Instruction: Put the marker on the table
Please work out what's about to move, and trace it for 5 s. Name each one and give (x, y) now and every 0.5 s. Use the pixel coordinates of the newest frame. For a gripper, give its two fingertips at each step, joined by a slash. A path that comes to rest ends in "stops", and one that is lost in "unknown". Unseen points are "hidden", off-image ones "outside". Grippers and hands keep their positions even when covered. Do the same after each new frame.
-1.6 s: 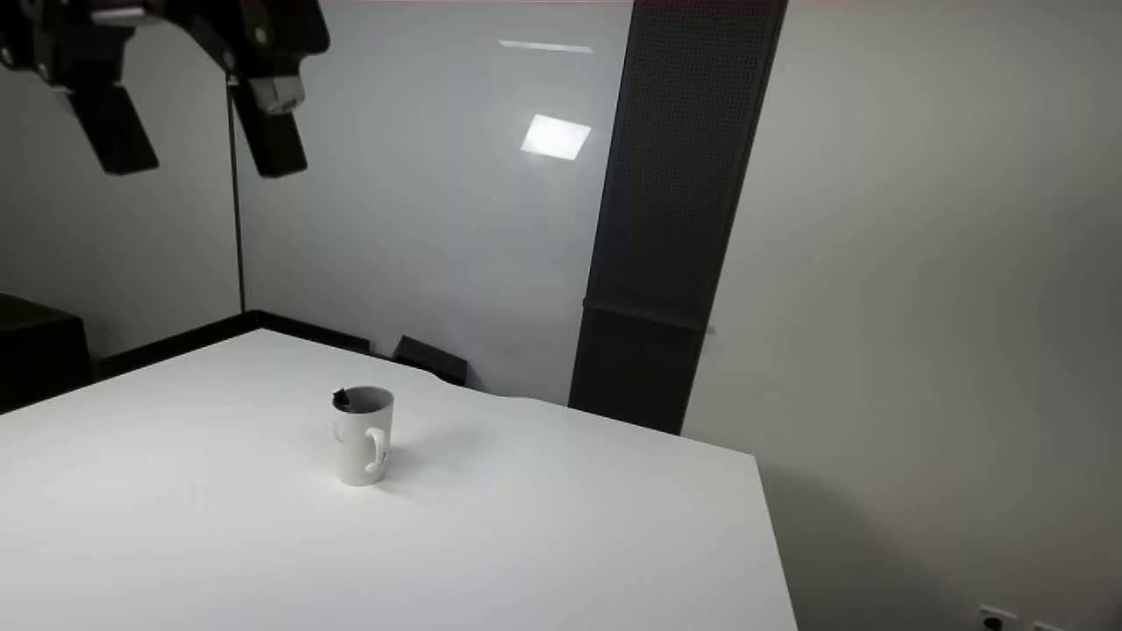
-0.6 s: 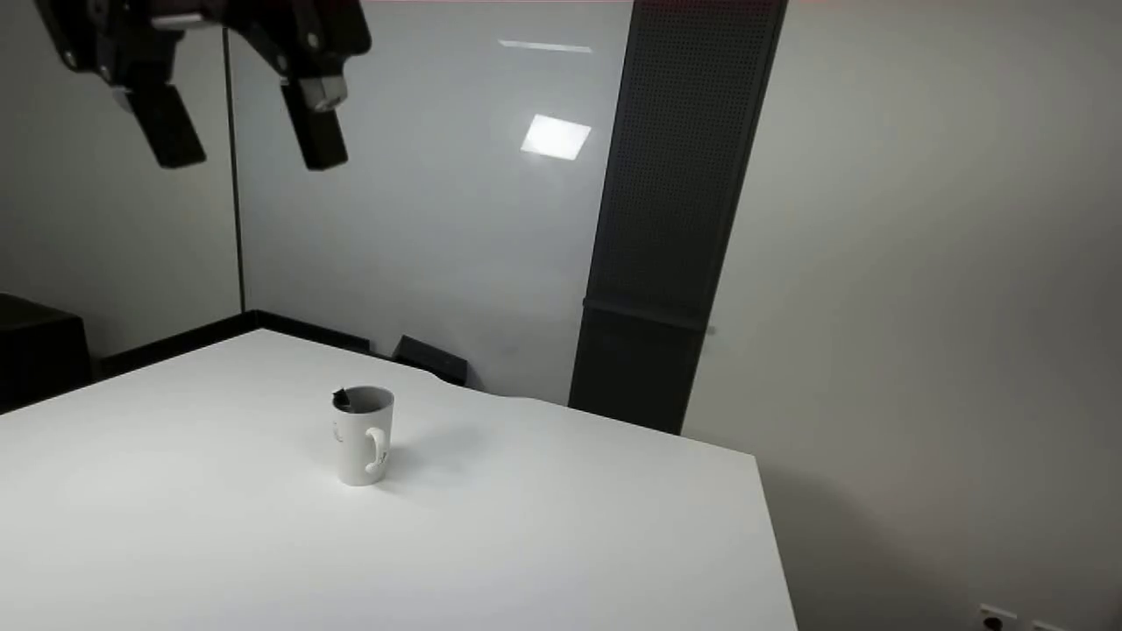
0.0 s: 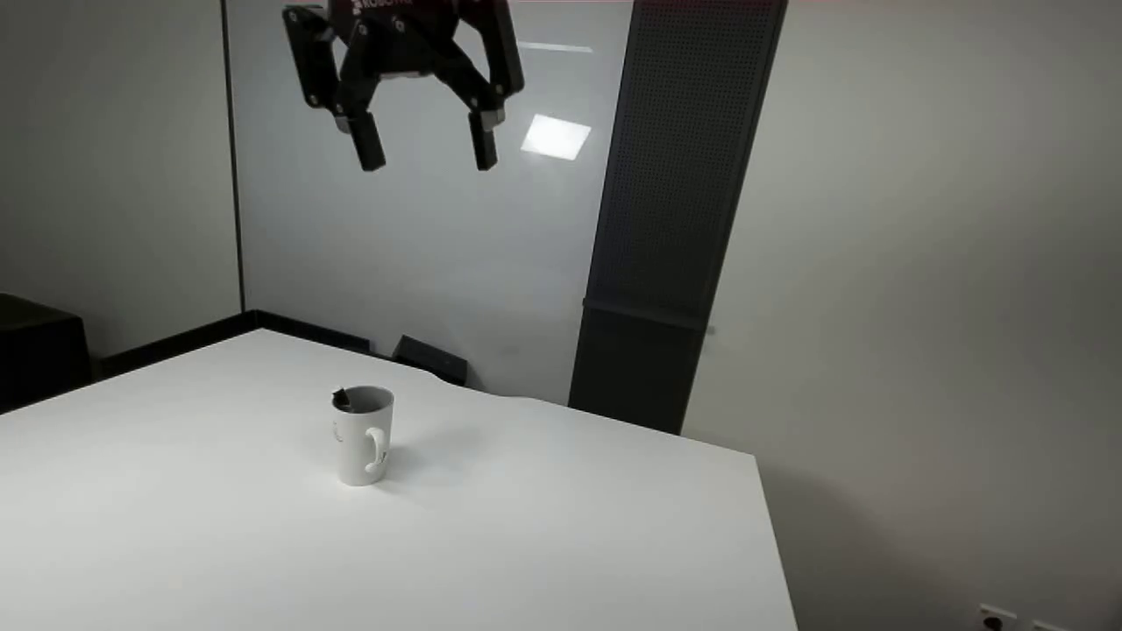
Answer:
gripper: (489, 165)/(385, 166) (523, 202)/(441, 198) (503, 240)/(432, 238) (473, 247)/(408, 252) (432, 253)/(368, 261) (405, 264)/(340, 271) (403, 266)/(338, 273) (403, 277)/(338, 287) (389, 319)/(325, 331) (379, 350)/(316, 362) (375, 357)/(314, 370)

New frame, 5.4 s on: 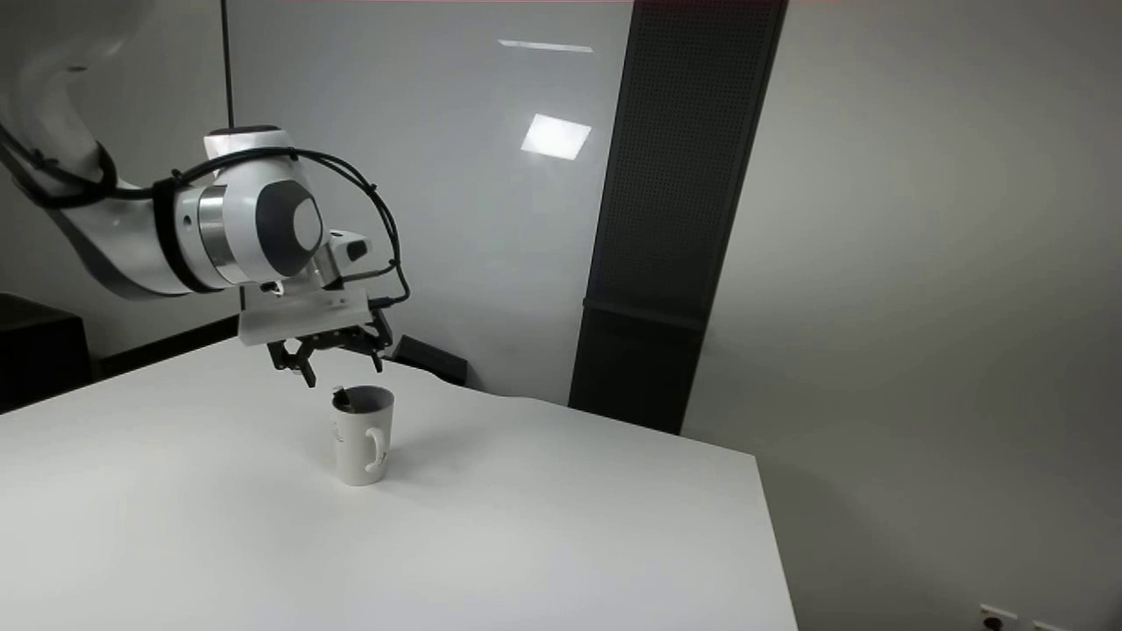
marker with black cap: (356, 433) (356, 433) (357, 433) (362, 433) (376, 429) (390, 414) (410, 365) (412, 304) (349, 290) (277, 335) (193, 414)
white mug: (363, 435) (363, 435) (363, 435) (368, 435) (382, 432) (391, 428) (406, 424) stops
gripper: (377, 367)/(316, 381) (384, 371)/(323, 386) (383, 379)/(323, 395) (376, 383)/(335, 395) (369, 387)/(350, 393) (381, 369)/(363, 375) (405, 324)/(388, 330) (420, 254)/(403, 257) (358, 229)/(339, 229) (293, 294)/(272, 294) (214, 370)/(190, 369)

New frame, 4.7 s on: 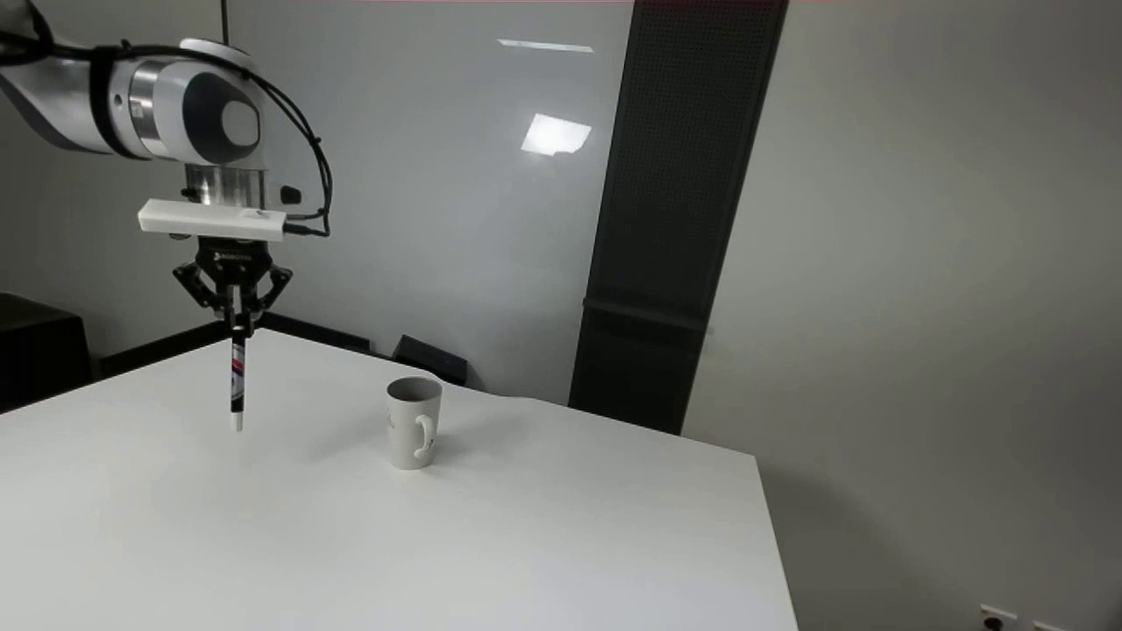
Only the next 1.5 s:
marker with black cap: (238, 377) (153, 446) (142, 472) (135, 494)
gripper: (252, 334)/(230, 333) (185, 401)/(160, 399) (167, 445)/(143, 441) (184, 451)/(156, 446)

